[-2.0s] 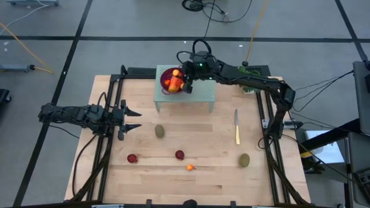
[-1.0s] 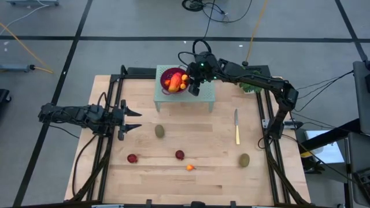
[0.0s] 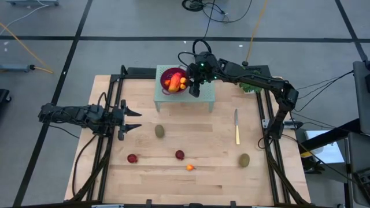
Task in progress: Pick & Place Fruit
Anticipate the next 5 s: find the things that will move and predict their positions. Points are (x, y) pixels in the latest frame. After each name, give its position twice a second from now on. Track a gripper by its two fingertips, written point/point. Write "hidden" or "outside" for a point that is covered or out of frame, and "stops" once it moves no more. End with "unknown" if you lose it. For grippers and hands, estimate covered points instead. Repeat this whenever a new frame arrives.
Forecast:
robot's right gripper: (184, 83)/(185, 78) (181, 81)/(183, 75) (183, 91)/(183, 86) (188, 125)/(187, 122) (189, 146)/(188, 143) (184, 167)/(182, 159) (182, 173)/(182, 165) (189, 172)/(188, 165) (191, 171)/(191, 164) stops

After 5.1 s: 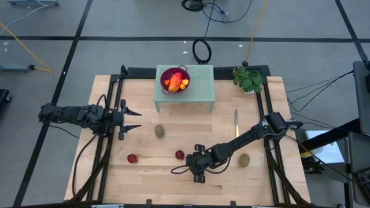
small yellow-orange fruit: hidden hidden hidden hidden hidden (186, 165) (180, 139) (178, 107) (179, 101) (179, 90) (179, 84)
robot's right gripper: (191, 170)/(191, 163) (188, 170)/(189, 163) (188, 171)/(188, 164) (190, 172)/(190, 165) (190, 171)/(191, 167) (188, 170)/(189, 167) (178, 144)/(179, 140) (176, 108)/(175, 105) (178, 103)/(176, 98) (177, 93)/(177, 89) (177, 79)/(178, 76)

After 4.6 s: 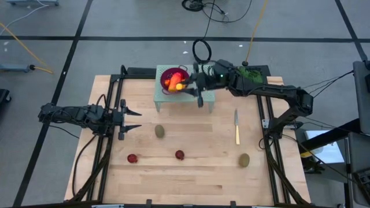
robot's left gripper: (142, 116)/(142, 125) (142, 116)/(142, 125) (142, 115)/(142, 125) (142, 115)/(142, 125) (142, 115)/(142, 125) (142, 115)/(142, 125) (142, 115)/(142, 125) (142, 115)/(142, 125) (142, 115)/(141, 125) (142, 118)/(140, 127) (145, 123)/(142, 132)
robot's right gripper: (178, 90)/(177, 85) (177, 79)/(177, 75) (176, 81)/(176, 77) (177, 83)/(177, 80) (177, 85)/(178, 80) (177, 84)/(178, 79) (177, 85)/(178, 78) (180, 91)/(180, 88) (181, 104)/(181, 104) (182, 129)/(182, 129) (200, 137)/(200, 137)

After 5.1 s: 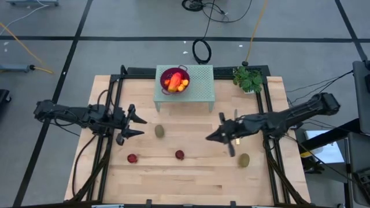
robot's left gripper: (147, 124)/(144, 133) (151, 118)/(149, 127) (156, 123)/(154, 132) (152, 142)/(153, 149) (140, 154)/(145, 160) (145, 154)/(150, 160) (133, 160)/(139, 166) (130, 160)/(134, 168) (128, 158)/(140, 167) (128, 159)/(143, 157) (124, 156)/(138, 154)
robot's right gripper: (206, 138)/(206, 138) (231, 133)/(231, 133) (243, 130)/(243, 130) (247, 129)/(247, 129) (251, 132)/(251, 132) (248, 134)/(248, 134) stops

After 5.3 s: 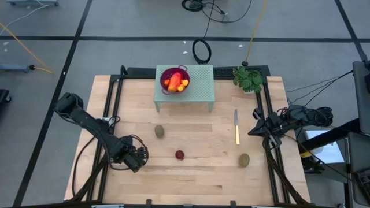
dark red round fruit: hidden hidden hidden hidden hidden hidden (154, 141) (157, 134) (159, 127) (166, 104) (166, 78)
robot's left gripper: (124, 158)/(138, 156) (125, 159)/(139, 158) (125, 160)/(138, 159) (127, 160)/(139, 159) (129, 161)/(137, 160) (138, 157)/(145, 157) (159, 138)/(163, 141) (163, 129)/(168, 138) (163, 126)/(168, 133) (169, 102)/(172, 104) (168, 74)/(174, 77)

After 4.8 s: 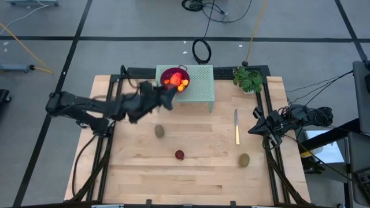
dark red round fruit: (170, 87) (164, 69) (168, 74) hidden hidden hidden hidden (166, 81) stops
robot's left gripper: (172, 84)/(177, 86) (165, 65)/(172, 67) (170, 71)/(177, 74) (170, 76)/(177, 80) (170, 75)/(176, 79) (169, 75)/(177, 80) (165, 72)/(174, 75) (167, 97)/(174, 102) (169, 134)/(178, 135) (172, 152)/(183, 152) (172, 156)/(183, 155)

